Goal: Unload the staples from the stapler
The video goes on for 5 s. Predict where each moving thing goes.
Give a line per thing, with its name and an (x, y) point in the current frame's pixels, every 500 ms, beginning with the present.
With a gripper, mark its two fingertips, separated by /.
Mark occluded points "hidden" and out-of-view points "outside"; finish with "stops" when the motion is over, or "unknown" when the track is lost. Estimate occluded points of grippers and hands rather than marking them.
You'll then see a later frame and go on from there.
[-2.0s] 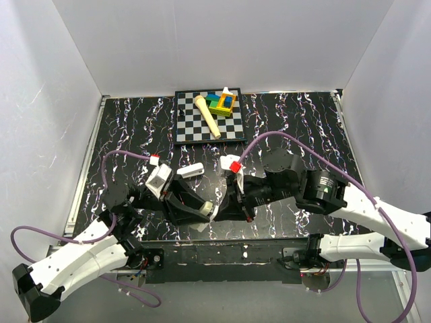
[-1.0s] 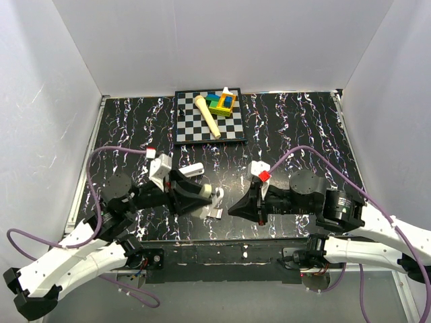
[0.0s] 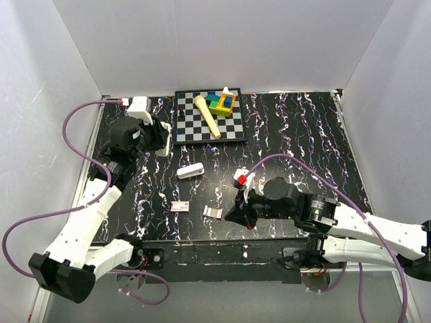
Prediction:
beige stapler: (163, 139) (158, 146) (153, 153) (151, 155) (151, 155) (151, 155) (151, 155) hidden hidden hidden hidden
robot's left gripper: (161, 131)/(166, 131) (147, 136)/(152, 135) (150, 150)/(155, 148) (148, 151)/(153, 150) (143, 154)/(158, 149) (155, 134)/(172, 132) (176, 151)/(188, 155) (179, 162)/(191, 167) stops
robot's right gripper: (225, 217)/(225, 217) (222, 222)/(222, 222) (219, 225)/(219, 225) (218, 225)/(218, 225) (219, 224)/(219, 223) (227, 212)/(232, 206) (246, 163)/(259, 162) (243, 143)/(250, 143) (244, 150)/(250, 149) (242, 152)/(248, 151) (241, 154)/(245, 154)

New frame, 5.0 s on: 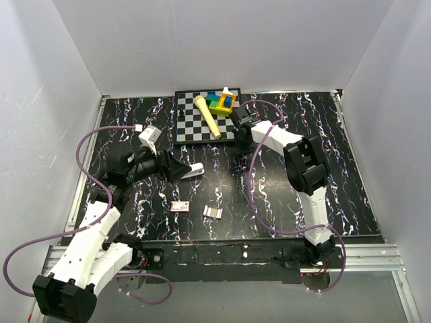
white stapler: (191, 171) (191, 171) (191, 171) (191, 171) (191, 171) (191, 171) (191, 171) (191, 171) (191, 171) (194, 172) (207, 172)
small staple strip: (245, 156) hidden hidden (259, 205) (259, 205) (259, 205) hidden hidden hidden hidden hidden
robot's left gripper: (180, 162)/(191, 168) (179, 163)/(191, 169) (179, 163)/(190, 168) (180, 164)/(191, 170) (184, 167)/(196, 174) (188, 160)/(200, 167) (195, 163)/(205, 173) (193, 161)/(202, 173) (195, 164)/(200, 171) (198, 165)/(201, 169) (212, 165)/(214, 170)
robot's right gripper: (241, 155)/(245, 154) (247, 161)/(249, 161) (251, 171)/(253, 170) (253, 192)/(256, 192) (262, 184)/(267, 183) (262, 192)/(269, 191) (251, 204)/(257, 201) (251, 211)/(257, 208) (251, 213)/(257, 210) (250, 215)/(256, 212) (246, 208)/(253, 204)

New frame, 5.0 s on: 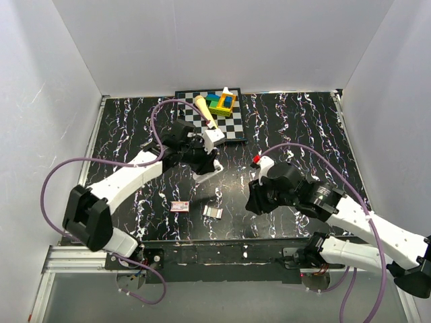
white stapler: (207, 172) (214, 192) (213, 203) (213, 203) (211, 203) (207, 202) (207, 199) (209, 193) (210, 187) (210, 178) (217, 179)
robot's left gripper: (213, 165)/(215, 170) (218, 185)/(219, 190) (217, 195)/(216, 202) (217, 196)/(216, 203) (216, 197)/(215, 203) (212, 194)/(212, 200) (211, 188)/(211, 194) (212, 186)/(212, 192) (211, 175)/(212, 181) (209, 165)/(212, 169) (214, 163)/(217, 166)
robot's right gripper: (246, 207)/(252, 203) (236, 194)/(241, 186) (227, 200)/(230, 189) (222, 205)/(225, 193) (218, 206)/(220, 198) (217, 207)/(219, 201) (222, 215)/(224, 211) (224, 208)/(226, 202) (231, 198)/(235, 189) (226, 172)/(226, 172) (227, 166)/(227, 166)

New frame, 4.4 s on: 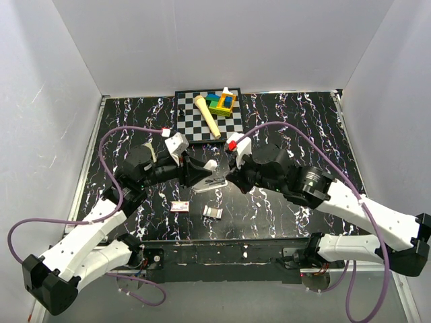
white stapler: (209, 178) (216, 179) (223, 179) (230, 181) (232, 184) (230, 177) (231, 180) (230, 186) (233, 185) (233, 178) (226, 176)
robot's left gripper: (209, 166)/(212, 171) (213, 163)/(216, 166) (221, 165)/(224, 167) (230, 165)/(234, 166) (239, 163)/(243, 163) (245, 155)/(249, 155) (248, 158)/(251, 159) (246, 168)/(250, 170) (245, 167)/(249, 169) (242, 161)/(246, 163) (231, 163)/(234, 166)
robot's right gripper: (227, 176)/(227, 176) (226, 165)/(226, 165) (231, 176)/(231, 176) (234, 184)/(234, 184) (236, 188)/(236, 188) (234, 191)/(234, 191) (235, 191)/(235, 191) (235, 188)/(235, 188) (236, 186)/(236, 186) (245, 183)/(245, 183) (252, 188)/(252, 188)

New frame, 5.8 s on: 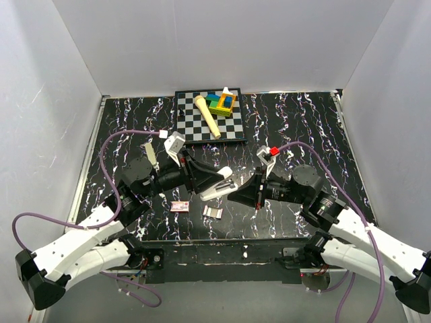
white stapler: (218, 186) (214, 188) (213, 196) (215, 202) (211, 192) (187, 166) (158, 149) (143, 156) (132, 164) (135, 166) (137, 166)
robot's left gripper: (221, 173)/(223, 176) (218, 178)/(219, 183) (219, 188)/(219, 193) (220, 195)/(220, 201) (216, 190)/(217, 196) (184, 146)/(190, 149) (145, 135)/(152, 134) (132, 144)/(138, 143) (130, 158)/(135, 156) (134, 158)/(139, 157) (136, 159)/(144, 157)
robot's right gripper: (228, 196)/(228, 196) (223, 191)/(223, 191) (219, 198)/(219, 198) (221, 206)/(221, 206) (229, 194)/(229, 194) (245, 184)/(246, 184) (247, 192)/(248, 192) (245, 194)/(245, 194) (242, 197)/(242, 197) stops

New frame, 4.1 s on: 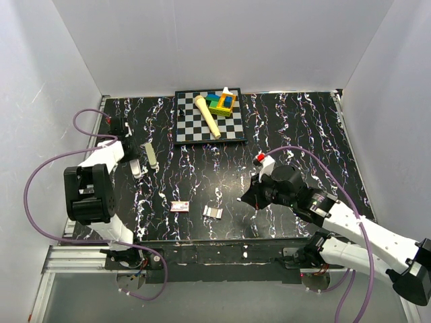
robot's left gripper: (132, 160)/(137, 158) (134, 159)/(139, 157) (136, 159)/(145, 157) (128, 142)/(138, 139) (167, 150)/(176, 151) (195, 165)/(201, 173) (197, 170)/(202, 176) (200, 181)/(204, 184) (206, 195)/(208, 196) (206, 203)/(207, 204) (207, 205)/(208, 206)
robot's right gripper: (241, 197)/(242, 197) (240, 199)/(242, 198) (240, 199)/(243, 198) (238, 202)/(246, 197) (243, 202)/(253, 195) (256, 206)/(267, 200) (254, 206)/(265, 202) (236, 218)/(241, 216) (225, 225)/(225, 225) (220, 228)/(220, 228) (220, 228)/(220, 228)

